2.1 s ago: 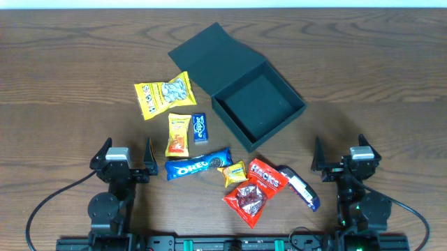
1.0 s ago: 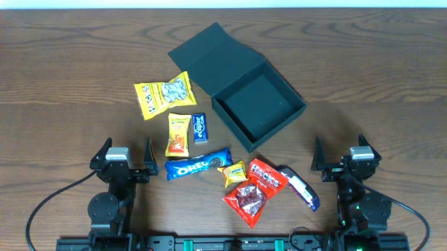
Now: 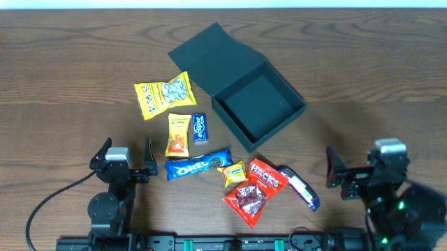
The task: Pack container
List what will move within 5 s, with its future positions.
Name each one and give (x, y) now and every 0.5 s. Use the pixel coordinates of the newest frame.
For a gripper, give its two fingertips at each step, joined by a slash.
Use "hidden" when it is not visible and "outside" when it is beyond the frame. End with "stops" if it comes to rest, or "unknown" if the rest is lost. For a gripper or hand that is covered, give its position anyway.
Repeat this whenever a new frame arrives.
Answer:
robot's right gripper: (328, 146)/(372, 141) (310, 167)/(348, 157) (267, 177)/(301, 158) (254, 152)/(286, 132) (264, 151)/(290, 133) (255, 167)/(276, 149) (258, 169)/(276, 154) (260, 181)/(277, 170) (259, 181)/(276, 172) (264, 179)/(272, 175) (268, 175)/(268, 175)

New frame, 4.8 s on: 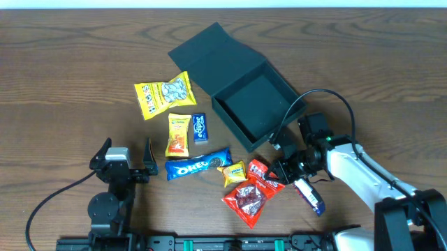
red Hacks candy bag: (254, 192) (252, 187) (250, 182) (249, 156) (250, 131) (256, 118) (264, 111) (263, 118) (257, 119) (257, 108) (257, 102)
small yellow snack packet: (233, 174) (232, 169) (231, 163) (227, 153) (224, 145) stops
robot's right gripper: (267, 176)/(269, 175) (268, 177)/(268, 177) (263, 171)/(263, 171) (254, 146)/(254, 146) (257, 129)/(257, 129) (265, 97)/(265, 97) (273, 99)/(273, 99) (266, 112)/(266, 112) (259, 113)/(259, 113) (251, 113)/(243, 81) (258, 51)/(258, 51)

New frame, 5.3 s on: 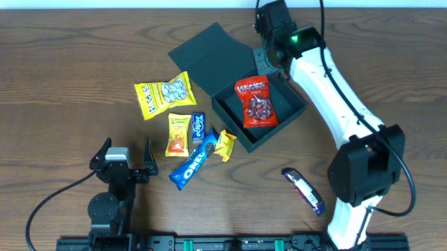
red Hacks candy bag: (256, 102) (256, 102) (256, 102) (253, 105) (251, 110) (248, 113) (246, 114) (245, 115) (242, 113) (236, 107) (231, 102)
dark green box with lid: (238, 86) (238, 86) (238, 86) (238, 86) (238, 86) (237, 86) (235, 87) (235, 87) (233, 85) (230, 79) (228, 74)
small yellow snack packet: (224, 145) (224, 145) (224, 145) (224, 145) (224, 145) (224, 146) (223, 149) (223, 150) (223, 151) (222, 154) (221, 157)
robot's right gripper: (270, 62)/(270, 62) (276, 86)/(276, 86) (276, 89)/(276, 89) (264, 87)/(264, 87) (254, 93)/(254, 93) (247, 97)/(247, 97) (243, 85)/(243, 85) (223, 99)/(223, 99) (215, 96)/(215, 96) (208, 80)/(208, 80) (231, 79)/(231, 79)

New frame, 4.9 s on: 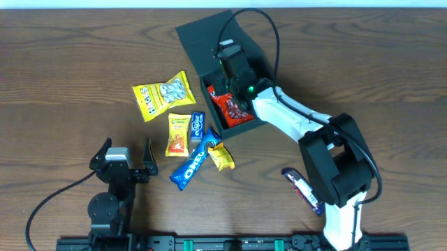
red Hacks candy bag: (231, 101) (231, 102) (232, 102) (233, 102) (235, 104) (238, 109) (239, 109) (239, 109) (239, 107) (238, 104) (237, 102)
dark green box with lid: (228, 74) (228, 75) (228, 75) (228, 75) (233, 77) (244, 81) (245, 82) (245, 82) (245, 80) (244, 77) (244, 76)
robot's right gripper: (222, 73)/(222, 73) (257, 86)/(257, 86) (271, 95)/(271, 95) (275, 98)/(275, 98) (283, 107)/(283, 107) (267, 120)/(267, 120) (240, 93)/(240, 93) (231, 80)/(231, 80) (224, 79)/(224, 79) (222, 69)/(222, 69) (216, 72)/(216, 72)

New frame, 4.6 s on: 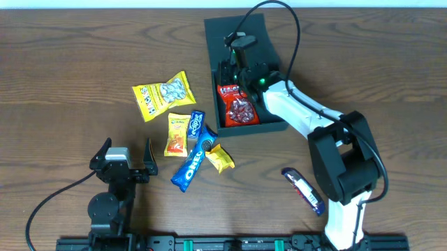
robot's left gripper: (110, 140)/(147, 139) (110, 140)/(147, 139) (110, 140)/(147, 139) (110, 140)/(147, 139) (110, 140)/(147, 139) (110, 140)/(147, 139) (110, 140)/(147, 139) (110, 140)/(147, 139) (110, 140)/(147, 139) (113, 141)/(148, 138) (67, 156)/(111, 150)
robot's right gripper: (219, 64)/(219, 64) (217, 75)/(217, 75) (217, 71)/(217, 71) (221, 76)/(221, 76) (271, 100)/(271, 100) (282, 129)/(287, 127) (282, 140)/(314, 122) (281, 140)/(314, 122) (279, 163)/(307, 147) (278, 169)/(307, 154) (278, 169)/(306, 154)

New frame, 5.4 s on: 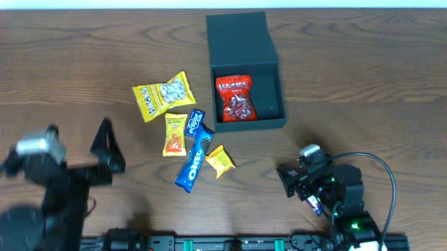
robot's left gripper: (55, 116)/(107, 110) (85, 79)/(117, 54) (120, 108)/(121, 70) (143, 87)/(135, 55) (164, 101)/(158, 75) (169, 113)/(161, 85) (168, 105)/(160, 77) (173, 107)/(165, 80) (172, 103)/(167, 86) (169, 95)/(168, 88) (168, 103)/(169, 97)

